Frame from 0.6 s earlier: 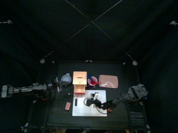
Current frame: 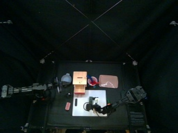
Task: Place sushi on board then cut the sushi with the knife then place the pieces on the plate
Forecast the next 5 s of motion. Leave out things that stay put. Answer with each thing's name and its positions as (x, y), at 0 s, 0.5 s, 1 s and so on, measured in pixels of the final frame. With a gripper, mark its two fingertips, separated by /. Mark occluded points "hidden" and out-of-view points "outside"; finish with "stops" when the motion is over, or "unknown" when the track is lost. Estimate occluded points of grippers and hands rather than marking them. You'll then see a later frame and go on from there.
dark green sushi roll: (91, 101) (91, 104) (91, 105) (90, 106) (90, 106) (92, 104) (93, 103) stops
robot's right gripper: (91, 107)/(92, 101) (91, 107)/(93, 100) (89, 112)/(92, 106) (87, 111)/(90, 105) (88, 112)/(90, 105) (91, 108)/(93, 102) (91, 108)/(94, 102) (95, 104)/(100, 99) (96, 100)/(101, 97) (94, 99)/(99, 95) (95, 99)/(100, 95)

